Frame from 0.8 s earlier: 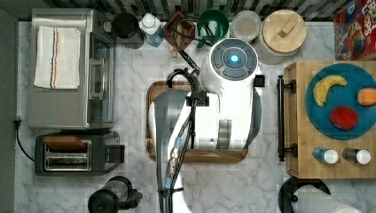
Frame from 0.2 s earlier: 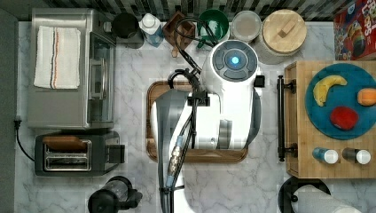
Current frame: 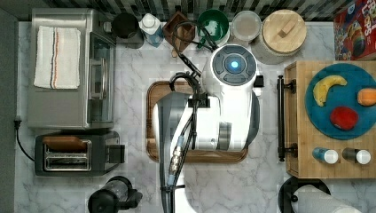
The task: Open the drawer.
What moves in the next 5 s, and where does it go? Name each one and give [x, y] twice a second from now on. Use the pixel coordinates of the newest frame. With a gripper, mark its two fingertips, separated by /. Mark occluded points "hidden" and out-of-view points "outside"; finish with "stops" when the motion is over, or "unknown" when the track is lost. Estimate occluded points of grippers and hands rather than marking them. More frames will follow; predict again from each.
wooden drawer with black handle: [329, 119] [329, 119] [329, 119] [329, 119] [329, 119] [329, 119] [329, 119] [329, 119] [329, 119] [322, 119] [303, 119]
gripper: [224, 105]/[201, 86] [236, 104]/[207, 101] [250, 96]/[222, 99] [280, 106]/[252, 108] [299, 114]/[272, 113] [293, 114]/[267, 114] [290, 116]/[265, 117] [289, 117]/[265, 117] [289, 117]/[265, 114] [286, 117]/[262, 111] [254, 112]/[231, 106]

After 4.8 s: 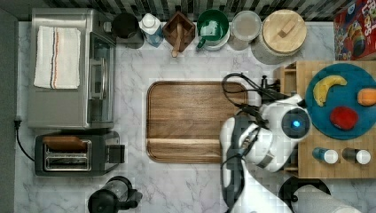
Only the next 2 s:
wooden drawer with black handle: [314, 119] [286, 119] [269, 119] stops
gripper: [272, 115]/[249, 108] [227, 111]/[204, 108] [224, 112]/[202, 105] stops

